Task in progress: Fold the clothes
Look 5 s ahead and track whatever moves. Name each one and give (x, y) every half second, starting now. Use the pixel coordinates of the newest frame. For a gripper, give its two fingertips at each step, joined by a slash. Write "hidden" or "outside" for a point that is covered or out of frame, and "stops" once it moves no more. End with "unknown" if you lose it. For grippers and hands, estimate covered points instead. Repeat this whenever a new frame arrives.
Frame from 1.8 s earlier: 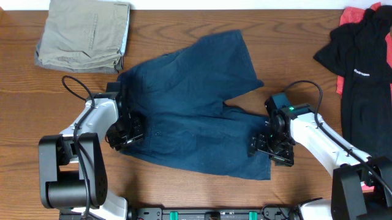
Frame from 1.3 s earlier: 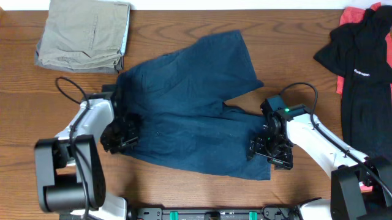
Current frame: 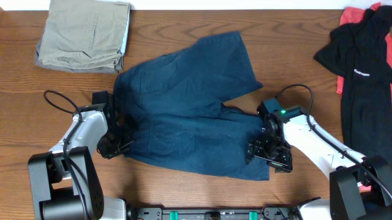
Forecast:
navy blue shorts: (190, 111) (190, 111) (188, 112) (187, 113) (189, 116) (194, 117) (192, 112) (178, 111) (175, 108) (173, 106) (173, 105)
robot's left gripper: (124, 152)/(125, 151) (124, 152)/(125, 151) (124, 152)/(125, 152) (125, 165)/(126, 164) (124, 159)/(124, 159) (109, 151)/(110, 151) (95, 127)/(96, 127) (97, 105)/(98, 104) (93, 100)/(94, 99) (83, 103)/(93, 96) (116, 111)/(123, 107)
robot's right gripper: (248, 163)/(274, 171) (252, 171)/(273, 178) (258, 172)/(263, 174) (268, 170)/(268, 170) (286, 150)/(286, 150) (298, 124)/(298, 124) (282, 87)/(282, 87) (253, 59)/(253, 59) (239, 57)/(240, 57) (226, 63)/(254, 67) (234, 81)/(251, 83)

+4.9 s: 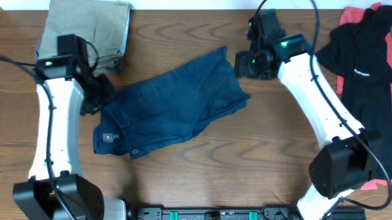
navy blue shorts: (173, 105) (173, 105) (172, 106) (173, 110) (190, 117) (213, 122) (221, 125) (221, 125) (221, 125) (215, 126) (205, 127)
robot's left gripper: (105, 107)/(112, 102) (131, 122)/(135, 119) (127, 130)/(131, 128) (118, 132)/(121, 130) (113, 133)/(114, 132) (127, 123)/(131, 120) (153, 134)/(166, 130) (160, 139)/(168, 137) (166, 139)/(167, 139) (163, 134)/(164, 134) (151, 139)/(151, 139)
robot's right gripper: (235, 72)/(253, 74) (234, 96)/(247, 98) (232, 103)/(246, 105) (237, 108)/(237, 108) (269, 124)/(269, 124) (282, 123)/(299, 130) (275, 123)/(305, 134) (274, 122)/(305, 134) (274, 122)/(305, 134) (275, 121)/(302, 131) (262, 126)/(283, 133)

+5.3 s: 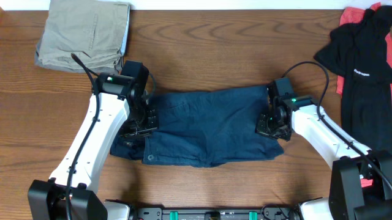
navy blue shorts: (201, 127) (195, 127) (186, 127) (195, 131) (195, 131) (196, 132) (196, 135) stops
robot's left gripper: (146, 135)/(147, 135) (138, 132)/(139, 132) (114, 142)/(120, 140) (107, 141)/(120, 136) (158, 138)/(159, 138) (162, 156)/(163, 155) (141, 169)/(142, 169) (136, 142)/(137, 141) (188, 144)/(188, 143) (179, 155)/(180, 155) (140, 154)/(141, 153)
robot's right gripper: (263, 133)/(263, 133) (252, 137)/(252, 137) (245, 137)/(245, 137) (263, 146)/(263, 146) (247, 120)/(249, 120) (230, 140)/(230, 140) (248, 155)/(248, 155) (260, 129)/(260, 129) (216, 136)/(216, 136) (219, 145)/(219, 145) (256, 142)/(256, 142)

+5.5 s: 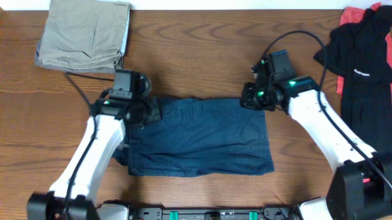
navy blue shorts: (196, 137) (197, 137) (198, 137) (221, 137) (223, 137) (228, 137) (234, 137) (214, 132) (181, 121) (189, 118) (209, 119)
robot's left gripper: (158, 112)/(159, 112) (167, 118)/(167, 118) (139, 118)/(139, 117) (114, 113)/(125, 107) (133, 134)/(156, 124) (153, 138)/(172, 131) (169, 138)/(176, 137) (153, 139)/(153, 139) (117, 108)/(118, 108) (157, 104)/(158, 103) (203, 110)/(204, 110)
robot's right gripper: (240, 101)/(240, 101) (229, 115)/(229, 115) (252, 114)/(252, 114) (289, 102)/(289, 103) (265, 93)/(293, 101) (256, 94)/(285, 100) (249, 97)/(278, 102) (248, 104)/(277, 108) (248, 102)/(277, 106) (239, 111)/(267, 114) (239, 112)/(266, 115)

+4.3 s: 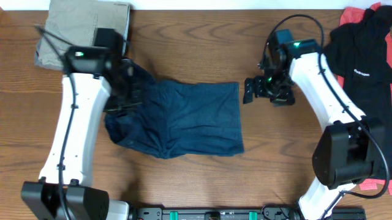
navy blue shorts: (175, 116) (205, 119) (213, 120) (216, 120) stops
robot's left gripper: (133, 108)/(134, 108) (185, 103)/(186, 103) (217, 115)/(218, 115) (220, 113)/(232, 113) (228, 115)/(242, 115) (152, 105)/(172, 99) (145, 117)/(167, 112) stops
robot's right gripper: (244, 102)/(272, 105) (238, 114)/(266, 116) (249, 107)/(275, 113) (256, 106)/(282, 113) (258, 104)/(283, 112) (245, 106)/(267, 113) (218, 118)/(241, 121) (218, 123)/(241, 127) (226, 118)/(245, 124) (211, 122)/(231, 125) (220, 128)/(220, 128)

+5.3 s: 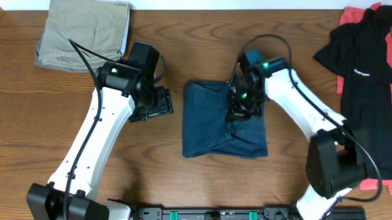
navy blue shorts: (224, 120) (253, 122) (274, 131) (276, 135) (279, 140) (289, 140) (294, 140) (298, 140) stops
robot's left gripper: (145, 115)/(167, 110) (145, 115)/(167, 110) (147, 114)/(169, 108) (177, 117)/(198, 116) (212, 130)/(231, 134) (225, 138)/(244, 143) (239, 141)/(257, 149) stops
robot's right gripper: (228, 120)/(228, 120) (245, 111)/(245, 111) (265, 116)/(265, 116) (274, 126)/(274, 126) (282, 136)/(282, 136) (302, 141)/(302, 141) (307, 145)/(307, 145) (314, 155)/(321, 161) (326, 153)/(335, 161) (325, 134)/(327, 136) (325, 144)/(325, 144)

